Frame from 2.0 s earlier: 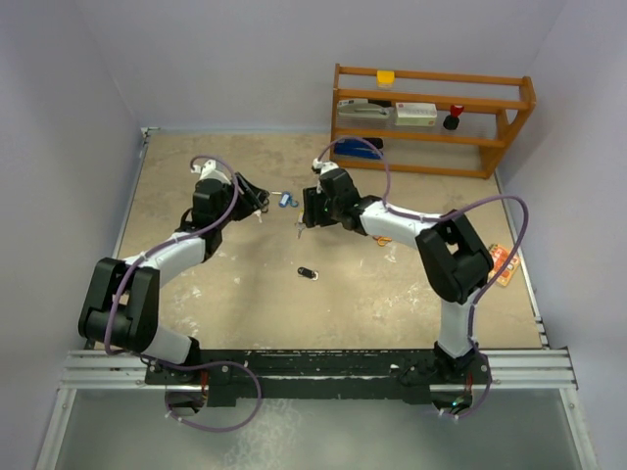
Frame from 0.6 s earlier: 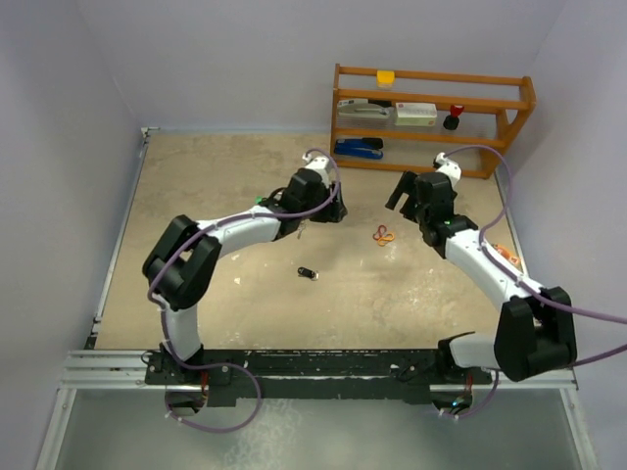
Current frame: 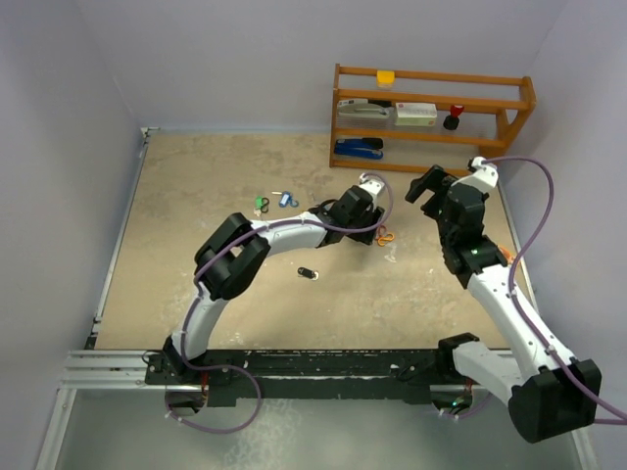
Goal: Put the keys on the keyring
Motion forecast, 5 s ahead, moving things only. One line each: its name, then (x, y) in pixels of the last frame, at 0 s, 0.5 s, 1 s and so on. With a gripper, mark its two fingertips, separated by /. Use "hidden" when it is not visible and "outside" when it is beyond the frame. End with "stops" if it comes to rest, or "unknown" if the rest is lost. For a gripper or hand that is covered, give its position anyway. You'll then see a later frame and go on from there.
robot's left gripper: (359, 227)/(375, 235) (365, 226)/(380, 234) (368, 225)/(383, 233) (369, 225)/(384, 234) (367, 223)/(380, 230) (368, 223)/(375, 227) (369, 224)/(371, 224) (326, 210)/(328, 211) (293, 195)/(295, 195) (262, 197)/(264, 196) (263, 202)/(265, 202)
robot's right gripper: (415, 181)/(446, 196) (418, 180)/(450, 196) (423, 178)/(454, 194) (424, 179)/(455, 195) (423, 180)/(454, 196) (423, 180)/(454, 196) (422, 180)/(454, 196) (408, 186)/(439, 199) (345, 196)/(374, 196) (313, 230)/(333, 225) (308, 271)/(327, 262)

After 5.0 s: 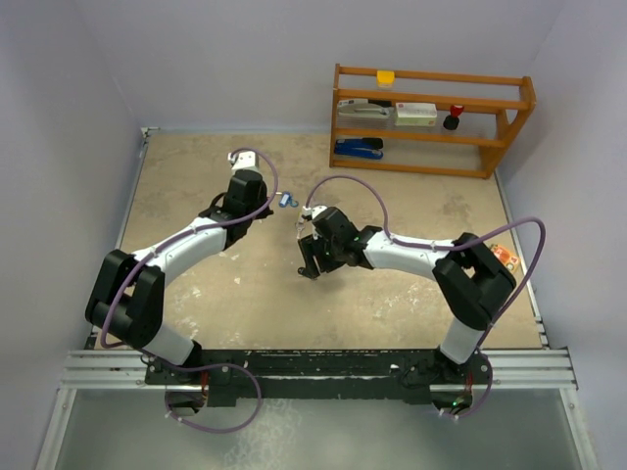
red carabiner keyring: hidden hidden hidden hidden hidden hidden (262, 197) (269, 200) (277, 204) stops
key with black tag: (308, 273) (308, 273) (308, 273) hidden hidden hidden (330, 241) stops
robot's left gripper: (263, 202)/(265, 202) (263, 202)/(265, 202) (262, 202)/(263, 201) (253, 197)/(255, 196) (246, 192)/(247, 192) (248, 196)/(250, 195) (259, 200)/(261, 200) (265, 200)/(266, 200) (275, 206)/(276, 206) stops
robot's right gripper: (308, 271)/(326, 262) (306, 274)/(322, 264) (303, 278)/(315, 269) (303, 275)/(311, 269) (301, 264)/(307, 260) (321, 240)/(327, 239) (328, 225)/(332, 224) (329, 235)/(342, 231) (338, 245)/(347, 243) (335, 245)/(343, 244) (334, 243)/(339, 242)

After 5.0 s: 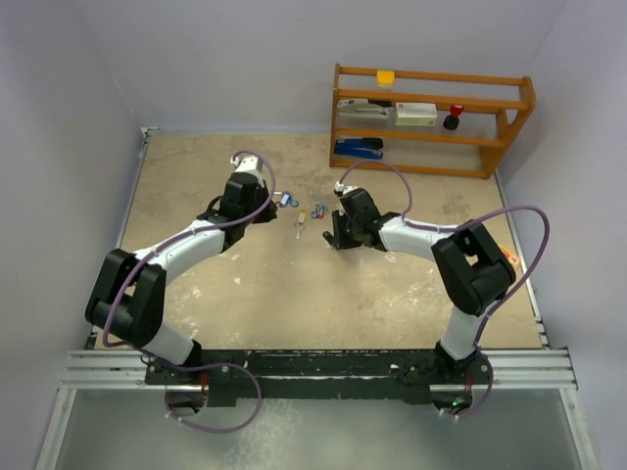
red carabiner keyring: (277, 205) (277, 205) (284, 206) (300, 209) (315, 213) (327, 219) (332, 222) stops
key with black tag: (329, 239) (329, 239) (331, 236) (335, 228) (337, 227) (338, 230) stops
robot's left gripper: (274, 207)/(276, 207) (274, 207)/(275, 207) (274, 207)/(275, 207) (296, 210)/(297, 210) (314, 212)/(315, 212) (327, 219)/(328, 219) (331, 222)/(332, 222) stops
robot's right gripper: (334, 243)/(339, 242) (334, 243)/(339, 243) (338, 242)/(338, 242) (343, 225)/(343, 225) (342, 224)/(342, 224) (339, 222)/(339, 222) stops

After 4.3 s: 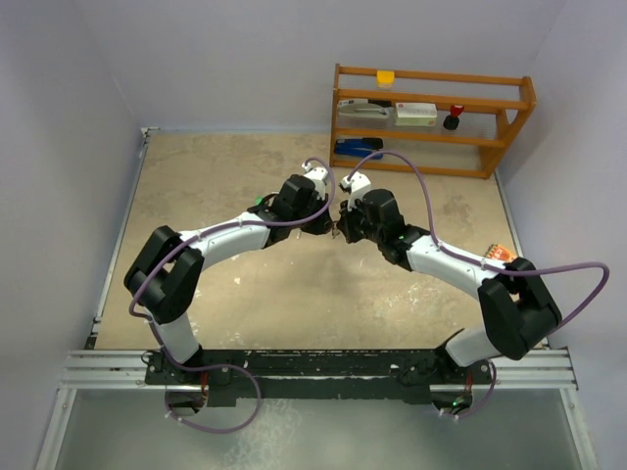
red carabiner keyring: (333, 224) (333, 225) (332, 226) (329, 225) (313, 212) (289, 217) (282, 221) (280, 225) (278, 229) (278, 229) hidden
key with black tag: (335, 231) (335, 232) (335, 233) (334, 233) hidden (278, 214) (277, 216) (276, 218) (274, 219) (274, 219) hidden
robot's left gripper: (332, 225)/(333, 225) (332, 225)/(333, 225) (330, 227)/(331, 228) (329, 230)/(331, 230) (314, 210)/(316, 211) (281, 211)/(282, 211) (272, 210)/(274, 209) (270, 212)/(275, 210) (267, 213)/(277, 209) (261, 202)/(278, 195) (303, 207)/(322, 207)
robot's right gripper: (337, 224)/(337, 224) (337, 225)/(337, 225) (339, 226)/(339, 226) (337, 228)/(353, 221) (342, 220)/(368, 213) (344, 219)/(370, 213) (345, 221)/(371, 215) (345, 221)/(371, 215) (346, 223)/(372, 217) (372, 223)/(399, 225) (379, 223)/(407, 229)

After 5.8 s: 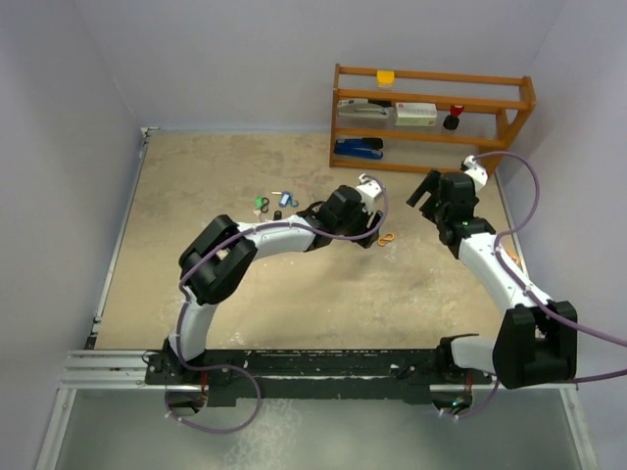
orange carabiner keyring: (386, 239) (386, 239) hidden hidden hidden hidden hidden hidden hidden hidden (253, 190)
robot's left gripper: (361, 224)/(377, 237) (369, 230)/(384, 244) (378, 236)/(391, 249) (381, 236)/(391, 246) (383, 234)/(391, 243) (383, 236)/(384, 237) (361, 232)/(362, 233) (325, 216)/(326, 217) (295, 205)/(297, 206) (269, 192)/(271, 191) (249, 192)/(251, 191)
robot's right gripper: (415, 195)/(441, 211) (422, 194)/(446, 212) (424, 193)/(448, 211) (424, 194)/(448, 211) (424, 195)/(448, 213) (423, 196)/(447, 213) (412, 204)/(436, 218) (371, 213)/(395, 218) (343, 217)/(366, 218) (317, 218)/(337, 216) (297, 222)/(316, 216)

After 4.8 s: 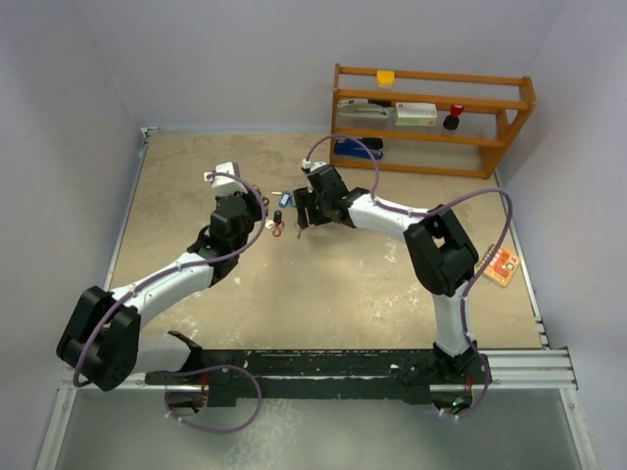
orange carabiner keyring: (257, 190) (246, 190) stops
key with yellow tag: (301, 223) (301, 223) (301, 223) (301, 223) hidden hidden hidden (315, 225) stops
robot's left gripper: (256, 191)/(257, 191) (245, 191)/(247, 190) stops
robot's right gripper: (301, 221)/(320, 216) (296, 227)/(314, 219) (294, 227)/(309, 218) (296, 223)/(302, 219) (298, 222)/(299, 222) (303, 218)/(303, 218) (300, 223)/(314, 217) (302, 218)/(317, 215) (301, 220)/(315, 218) (300, 218)/(311, 216) (303, 219)/(307, 218)

